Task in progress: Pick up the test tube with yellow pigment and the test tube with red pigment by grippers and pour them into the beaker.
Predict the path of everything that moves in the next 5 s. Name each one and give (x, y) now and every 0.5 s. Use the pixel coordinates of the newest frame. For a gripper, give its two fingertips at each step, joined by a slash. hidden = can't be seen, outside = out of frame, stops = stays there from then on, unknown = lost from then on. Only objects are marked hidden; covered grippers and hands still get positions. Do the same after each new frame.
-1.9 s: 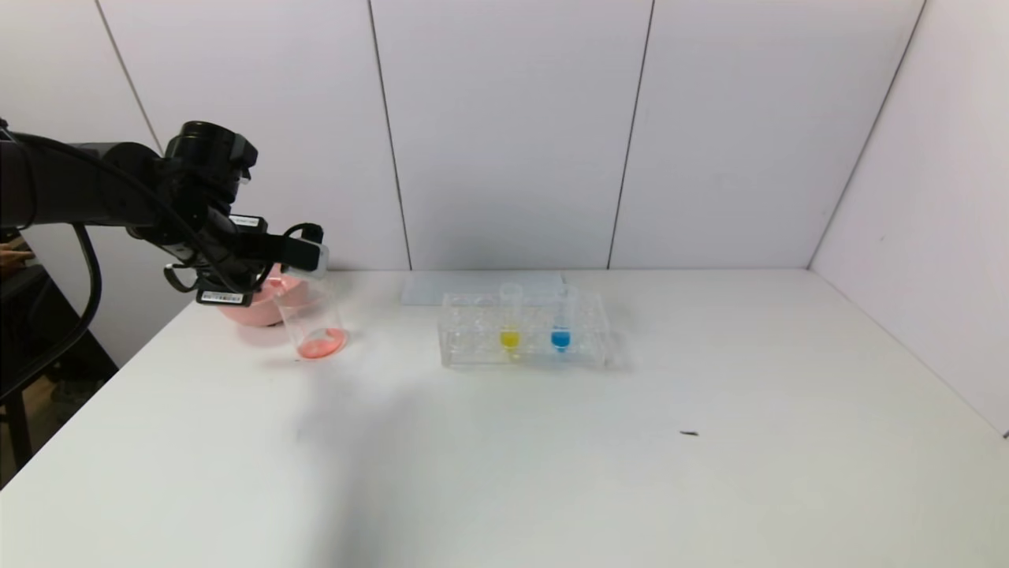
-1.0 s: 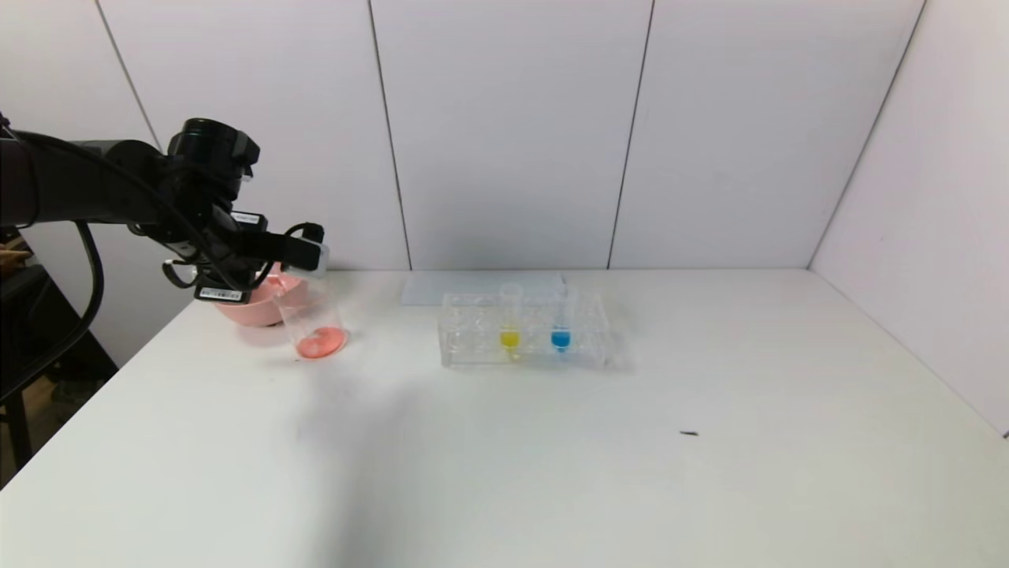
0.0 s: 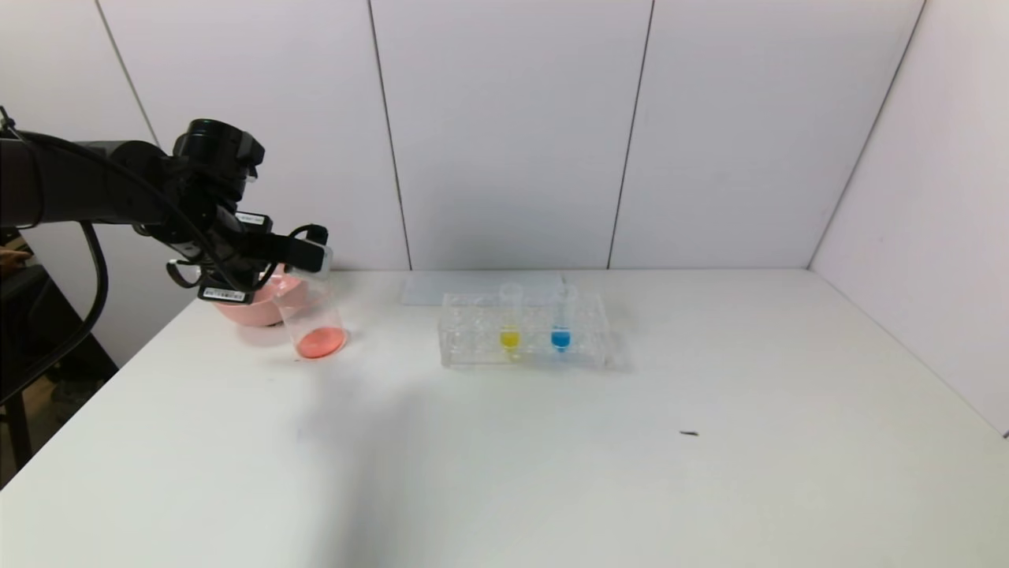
test tube with red pigment: (257, 273) (257, 273) (258, 272) (259, 271) (260, 270) (262, 269) (257, 260) (248, 250) (241, 249) (235, 248) (228, 248)
robot's left gripper: (262, 268)/(258, 283) (262, 268)/(258, 283) (264, 263)/(259, 278) (262, 262)/(258, 277) (259, 263)/(254, 278) (263, 263)/(258, 278) (259, 253)/(255, 268) (250, 241)/(251, 257) (248, 237)/(252, 253) (245, 227)/(255, 240) (233, 219)/(247, 230)

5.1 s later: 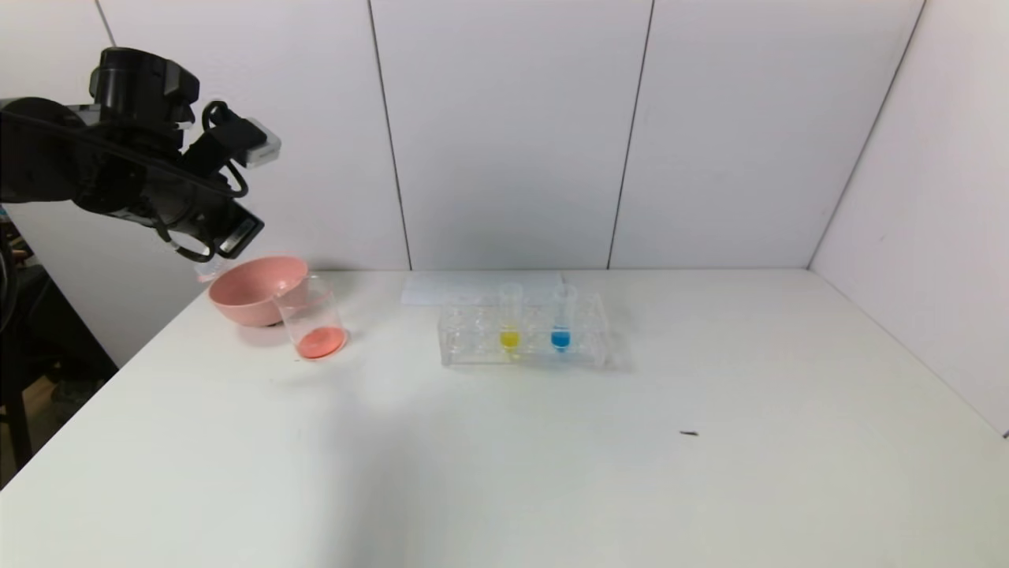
test tube with red pigment: (227, 248) (240, 246) (250, 243) (259, 240) (248, 240) (235, 240) (222, 240) (229, 240) (236, 241) (242, 243) (247, 250)
robot's left gripper: (233, 217)/(247, 228) (240, 217)/(256, 224) (250, 213)/(267, 217) (252, 212)/(269, 216) (242, 214)/(259, 217) (226, 216)/(244, 218) (210, 214)/(228, 216) (206, 215)/(223, 215) (213, 217)/(230, 216) (228, 225)/(243, 224) (235, 231)/(250, 230)

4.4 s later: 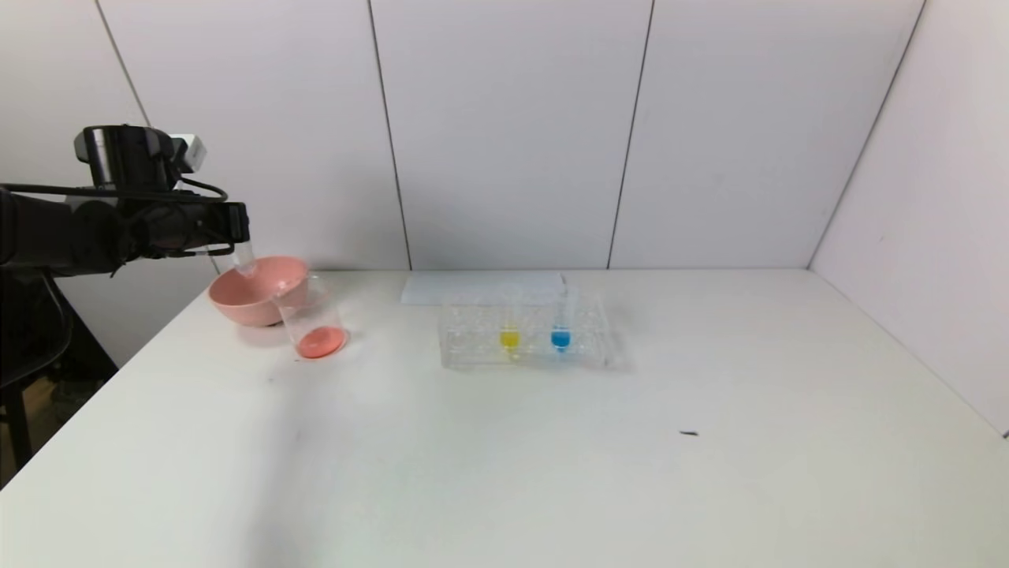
test tube with red pigment: (241, 241) (246, 249) (251, 256) (256, 263) (259, 268) (261, 275) (263, 284) (265, 292) stops
robot's left gripper: (225, 222)/(241, 221) (234, 230)/(248, 229) (238, 236)/(253, 236) (243, 244)/(257, 243) (245, 251)/(259, 250) (243, 250)/(265, 249) (226, 253)/(283, 251) (215, 235)/(277, 232) (190, 202)/(259, 200) (180, 172)/(256, 172) (169, 176)/(251, 177)

